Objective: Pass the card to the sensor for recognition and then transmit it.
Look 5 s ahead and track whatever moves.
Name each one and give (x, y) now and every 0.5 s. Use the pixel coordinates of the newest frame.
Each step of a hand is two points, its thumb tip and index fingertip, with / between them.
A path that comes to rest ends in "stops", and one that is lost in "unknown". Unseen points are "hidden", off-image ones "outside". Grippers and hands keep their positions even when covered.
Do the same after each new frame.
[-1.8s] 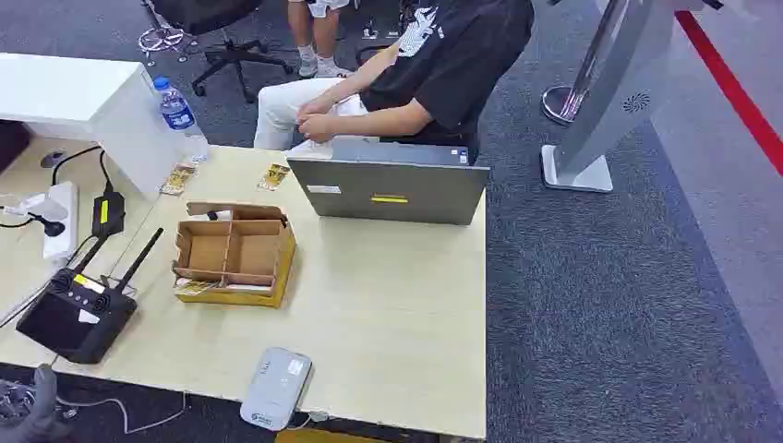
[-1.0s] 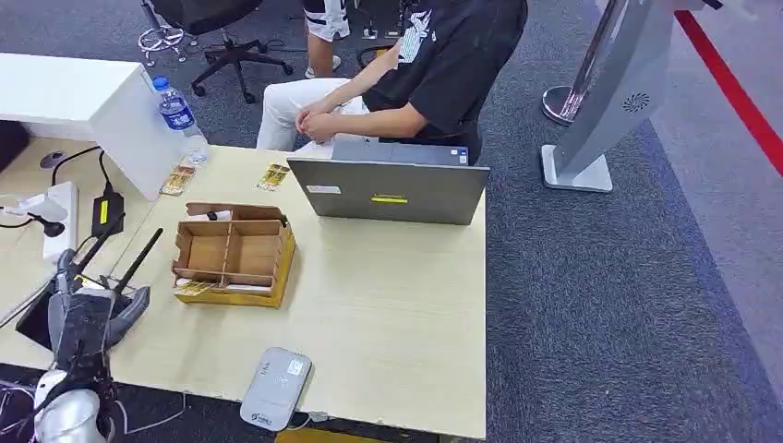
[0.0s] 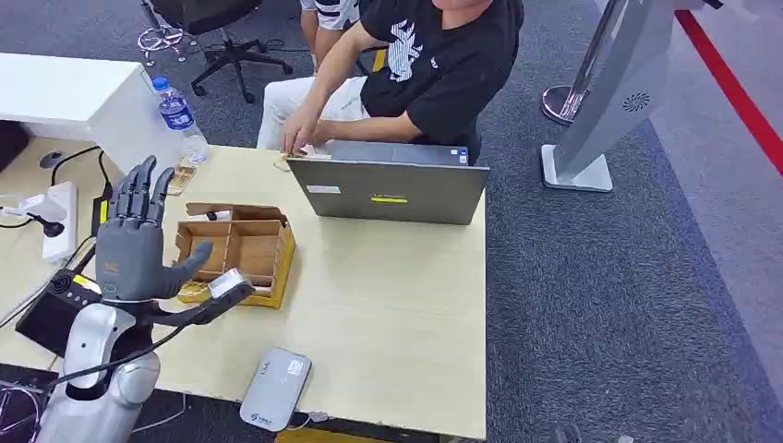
yellow printed card: (284, 162) (234, 174) (220, 235) (224, 240) (250, 262) (266, 327) (255, 362) (265, 358) (261, 302) (239, 239) (219, 219)
yellow printed card: (284, 162) (232, 173) (220, 231) (225, 228) (256, 177) (265, 124) (245, 242) (246, 287) stops
left robot hand: (208, 245)/(170, 170) (225, 246)/(206, 196) (228, 256)/(207, 198) (219, 247)/(218, 228) (242, 273)/(247, 257) (258, 341)/(263, 322) (249, 372)/(256, 358) (260, 368)/(266, 355) (260, 311)/(264, 297) (238, 248)/(240, 235) (218, 228)/(219, 215)
human hand on the left: (297, 149)/(289, 155) (230, 162)/(212, 164) (229, 210)/(204, 206) (235, 212)/(207, 210) (262, 163)/(247, 170) (265, 116)/(265, 126) (234, 233)/(236, 245) (230, 260)/(216, 273) (231, 204)/(216, 219) (222, 177)/(201, 198) (220, 200)/(195, 204)
human hand on the right: (301, 126)/(295, 140) (297, 132)/(291, 147) (306, 143)/(298, 151) (308, 144)/(301, 152) (305, 143)/(295, 151) (297, 136)/(287, 148) (301, 142)/(289, 150) (298, 141)/(287, 150) (304, 134)/(296, 145) (312, 129)/(313, 140) (317, 135)/(315, 147)

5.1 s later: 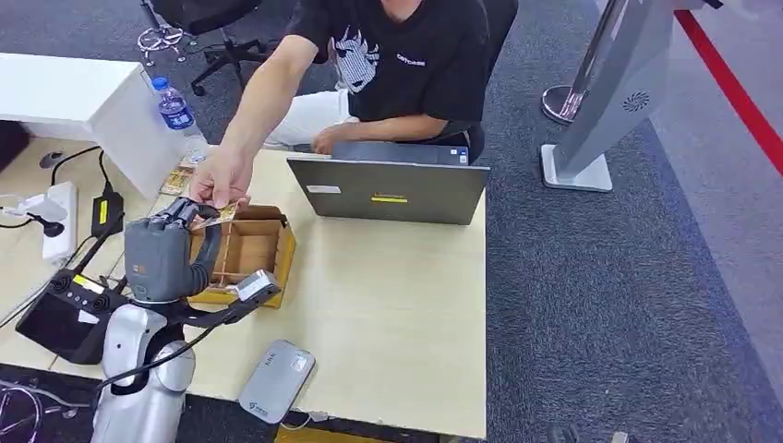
yellow printed card: (215, 217) (259, 148) (280, 173) stops
yellow printed card: (247, 290) (247, 290) (247, 290) (247, 290) (247, 290) (247, 290) (247, 271) (233, 219) (166, 176) (180, 165) (279, 157)
left robot hand: (215, 225)/(217, 213) (248, 248)/(213, 177) (259, 307)/(251, 239) (255, 312)/(254, 247) (255, 309)/(256, 243) (257, 297)/(256, 262) (256, 273)/(257, 261) (237, 221)/(239, 212) (167, 184)/(163, 168) (177, 212)/(154, 165) (198, 282)/(182, 212)
human hand on the left: (220, 204)/(196, 203) (252, 140)/(248, 146) (295, 133)/(277, 137) (290, 116)/(274, 117) (285, 104)/(272, 104) (290, 103)/(280, 104) (282, 121)/(276, 123) (238, 117)/(227, 121) (160, 150)/(173, 170) (181, 151)/(187, 157) (278, 149)/(272, 156)
human hand on the right: (318, 137)/(314, 149) (314, 135)/(314, 148) (311, 131)/(308, 144) (312, 126)/(310, 141) (319, 120)/(321, 134) (322, 119)/(327, 132) (317, 135)/(315, 147) (308, 136)/(304, 150) (305, 132)/(302, 147) stops

